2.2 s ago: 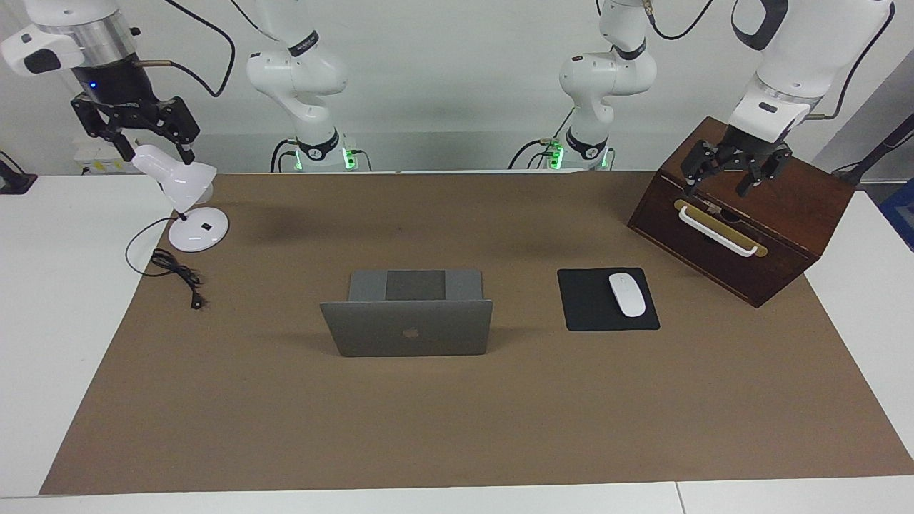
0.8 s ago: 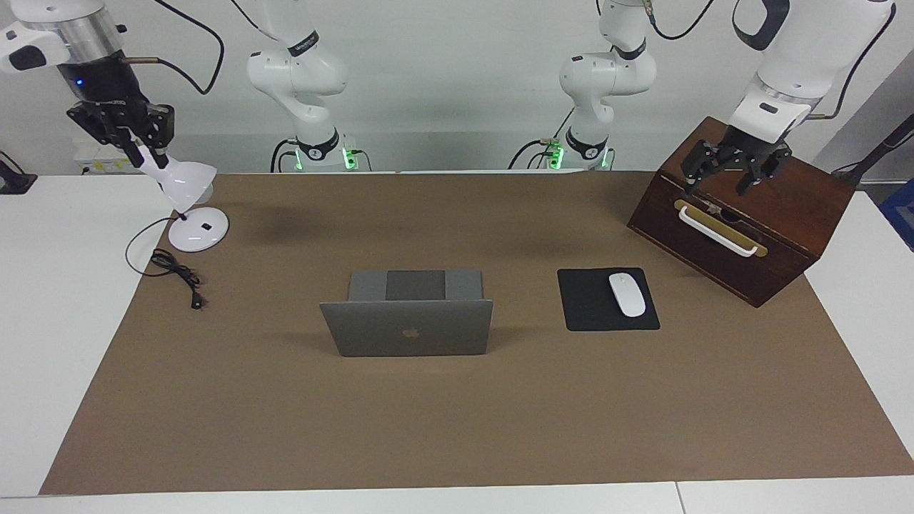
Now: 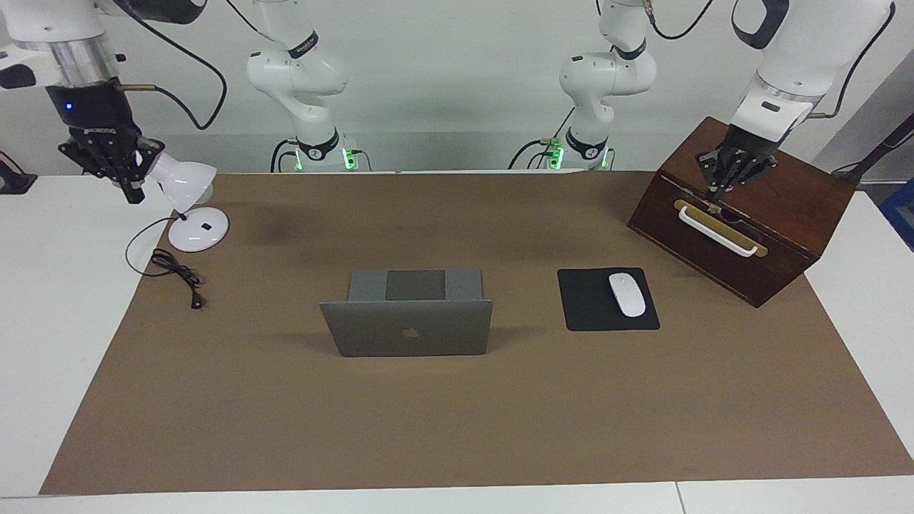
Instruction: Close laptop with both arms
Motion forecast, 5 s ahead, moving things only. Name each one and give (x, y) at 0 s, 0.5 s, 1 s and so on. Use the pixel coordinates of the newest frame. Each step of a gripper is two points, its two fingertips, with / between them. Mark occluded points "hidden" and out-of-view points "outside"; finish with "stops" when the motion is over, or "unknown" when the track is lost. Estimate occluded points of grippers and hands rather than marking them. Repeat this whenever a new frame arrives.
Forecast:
robot's left gripper: (715, 202)/(715, 202) (664, 225)/(664, 225) (587, 238)/(587, 238) (539, 233)/(539, 233) (497, 253)/(497, 253) (492, 261)/(493, 261) (485, 274)/(486, 274) (476, 283)/(476, 284) stops
robot's right gripper: (141, 221)/(142, 221) (209, 245)/(209, 245) (214, 252)/(215, 252) (282, 273)/(283, 273) (308, 316)/(308, 316) (366, 338)/(367, 338) (369, 341)/(369, 342) (366, 339)/(366, 339) (363, 315)/(364, 315) (358, 300)/(359, 300) (357, 296)/(357, 296)

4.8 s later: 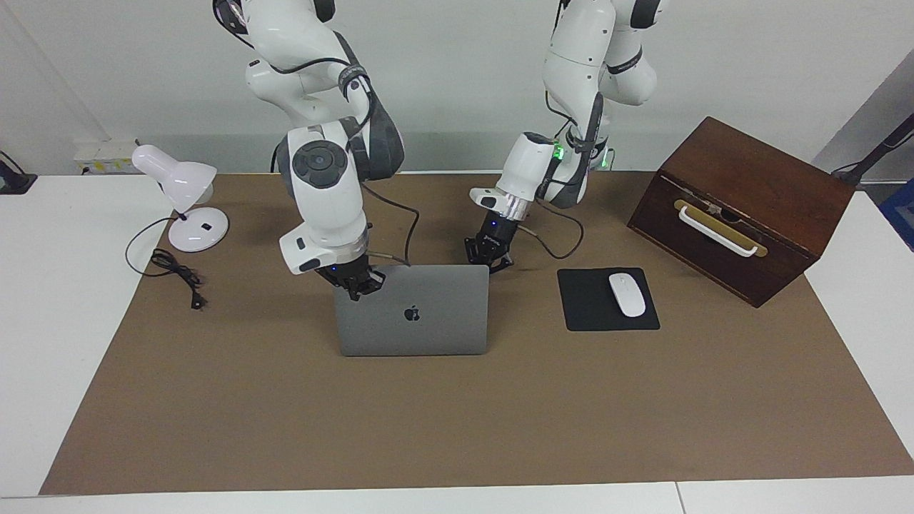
robot's left gripper: (475, 285)/(475, 285) (476, 284)/(476, 285) (476, 284)/(477, 284) (477, 284)/(477, 284) (477, 284)/(477, 284) (477, 284)/(477, 284) (477, 284)/(477, 284) (477, 284)/(477, 284) (494, 280)/(495, 280) (532, 244)/(532, 244) (596, 202)/(596, 202)
robot's right gripper: (355, 297)/(356, 297) (356, 286)/(357, 286) (348, 280)/(348, 280) (351, 286)/(352, 287) (354, 291)/(355, 291) (355, 291)/(355, 291) (348, 293)/(349, 293) (278, 298)/(290, 300) (247, 287)/(294, 295) (217, 285)/(266, 292) (215, 282)/(265, 289)

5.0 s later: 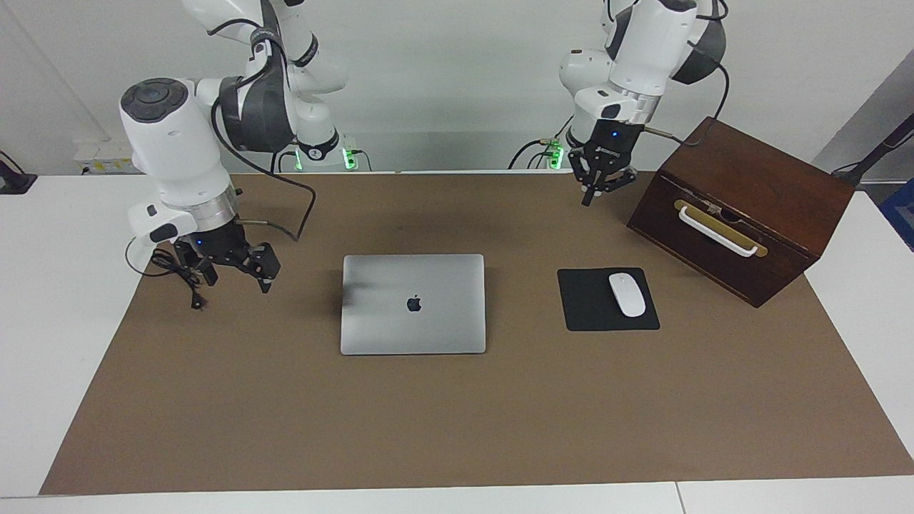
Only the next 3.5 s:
robot's left gripper: (588, 203)/(589, 203) (640, 196)/(673, 199) (678, 193)/(726, 192) (684, 203)/(731, 201) (687, 198)/(732, 194) stops
robot's right gripper: (215, 282)/(265, 289) (205, 280)/(255, 286) (149, 272)/(205, 275) (112, 264)/(172, 264) (138, 235)/(190, 239) (188, 229)/(241, 231) (186, 230)/(241, 229) (183, 223)/(237, 223)

